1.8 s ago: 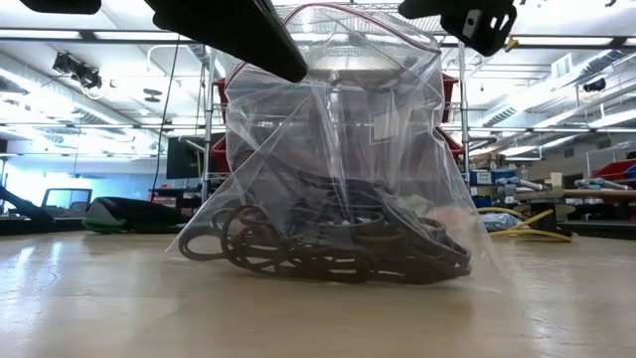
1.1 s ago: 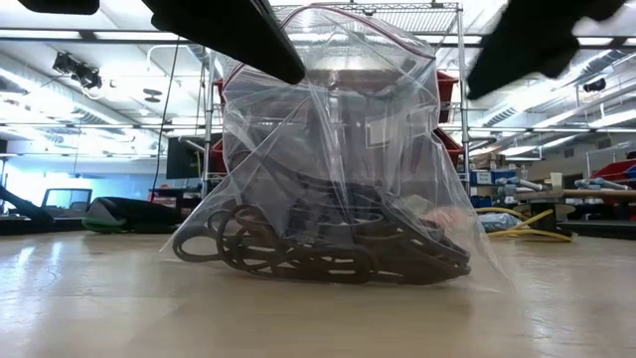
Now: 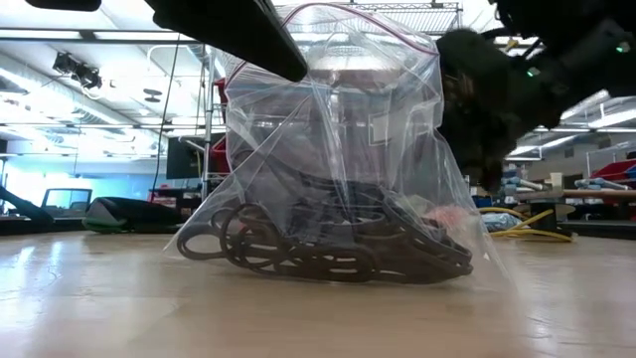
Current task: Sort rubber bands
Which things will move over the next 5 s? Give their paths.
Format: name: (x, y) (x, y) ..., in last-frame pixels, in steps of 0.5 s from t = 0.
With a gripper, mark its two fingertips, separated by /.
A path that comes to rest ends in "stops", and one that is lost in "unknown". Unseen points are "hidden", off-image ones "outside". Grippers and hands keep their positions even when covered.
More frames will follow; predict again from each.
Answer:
black rubber band: hidden hidden hidden hidden hidden hidden hidden hidden (475, 265) (479, 262) (471, 219)
robot's right gripper: (395, 180)/(395, 180) (357, 89)/(357, 89) (380, 121)/(380, 121) (379, 104)/(379, 104) (367, 54)/(367, 54) (373, 83)/(373, 83) (387, 117)/(387, 117) (422, 173)/(422, 174) (444, 246)/(448, 253) (429, 302)/(433, 296) (441, 213)/(441, 213)

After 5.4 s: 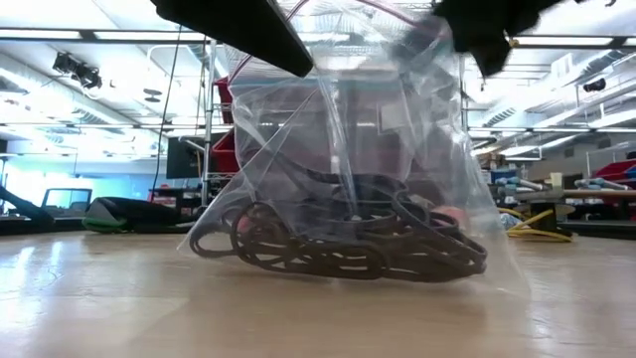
clear zip bag of black rubber bands: (350, 156) (349, 157) (349, 157) (349, 157) (345, 157) (337, 158) (335, 157) (340, 156) (346, 157) (348, 154) (349, 151)
black rubber band: (421, 104) (403, 70) (385, 36) (385, 38) (383, 61) (377, 77) (378, 91) (381, 130) (378, 191) stops
robot's left gripper: (309, 66)/(309, 66) (309, 66)/(309, 66) (308, 68)/(308, 68) (307, 68)/(307, 68) (307, 69)/(307, 69) (307, 69)/(307, 69) (307, 69)/(307, 69) (307, 69)/(307, 69) (307, 69)/(307, 69) (309, 66)/(309, 66) (323, 49)/(323, 49)
robot's right gripper: (397, 54)/(397, 54) outside outside (339, 26)/(339, 26) (380, 62)/(380, 62) (396, 53)/(396, 53) (399, 53)/(399, 54) outside/(398, 9) (436, 7)/(436, 19) outside/(455, 9) (425, 11)/(424, 26)

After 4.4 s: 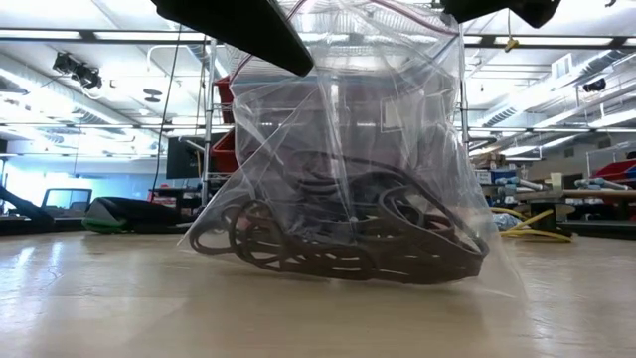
clear zip bag of black rubber bands: (348, 155) (349, 152) (350, 148) (350, 141) (350, 133) (332, 111) (310, 85) (288, 60) (287, 61) (296, 79) (309, 53)
black rubber band: (380, 191) (379, 189) (378, 187) (372, 182) (364, 175) (340, 153) (312, 126) (284, 100) (295, 100) (300, 121) (313, 98)
robot's left gripper: (309, 66)/(309, 66) (320, 54)/(320, 54) (323, 50)/(323, 50) (323, 50)/(323, 50) (335, 35)/(335, 35) (345, 31)/(345, 31) (342, 30)/(342, 30) (309, 7)/(309, 7) outside (282, 6)/(282, 6) outside
robot's right gripper: (448, 2)/(448, 15) (436, 1)/(434, 18) (417, 8)/(415, 23) (398, 42)/(397, 49) (401, 53)/(401, 53) (402, 52)/(402, 53) (402, 52)/(402, 52) (416, 34)/(416, 34) outside outside outside

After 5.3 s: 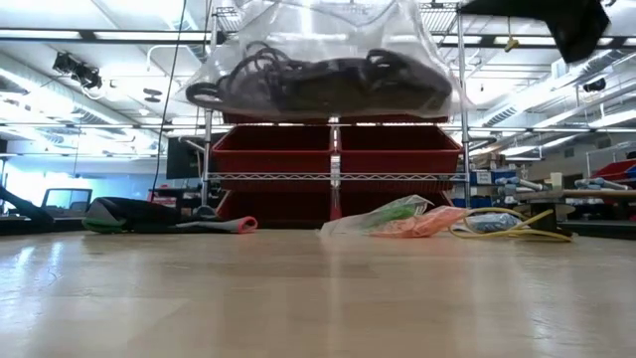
clear zip bag of black rubber bands: (323, 25) (325, 21) (330, 30) (344, 43) (349, 58) (361, 63) (387, 37) (412, 12) (400, 12) (402, 12) (406, 7)
black rubber band: (328, 72) (332, 67) (339, 77) (354, 83) (363, 91) (374, 89) (393, 59) (412, 28) (399, 28) (401, 28) (395, 18)
robot's left gripper: outside outside outside outside outside outside (228, 7)/(226, 1) outside outside outside outside
robot's right gripper: outside/(459, 8) outside/(400, 2) outside outside outside outside outside outside outside stops

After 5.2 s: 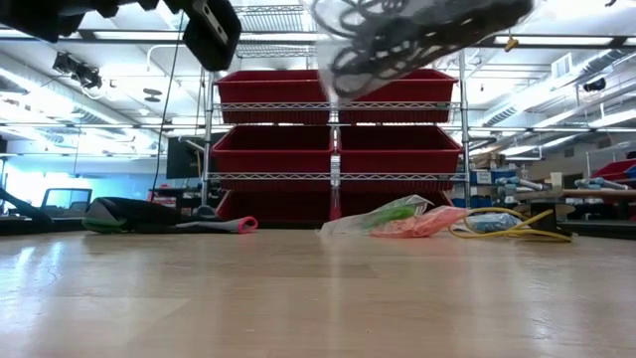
clear zip bag of black rubber bands: (407, 5) (343, 3) (309, 18) (275, 33) (243, 46) (219, 52) (194, 58) (212, 58) (228, 49) (215, 27) (206, 34)
black rubber band: (393, 14) (333, 18) (291, 37) (250, 56) (213, 74) (197, 86) (180, 97) (199, 93) (214, 78) (207, 53) (198, 61)

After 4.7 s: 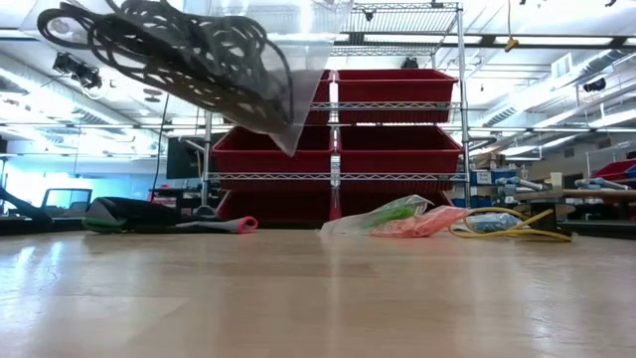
clear zip bag of black rubber bands: (209, 22) (204, 41) (200, 61) (199, 61) (199, 56) (199, 51) (207, 58) (217, 63) (222, 67) (211, 75) (204, 80)
black rubber band: (207, 48) (192, 70) (177, 93) (178, 91) (184, 82) (190, 73) (194, 81) (200, 87) (201, 95) (182, 108) (171, 115)

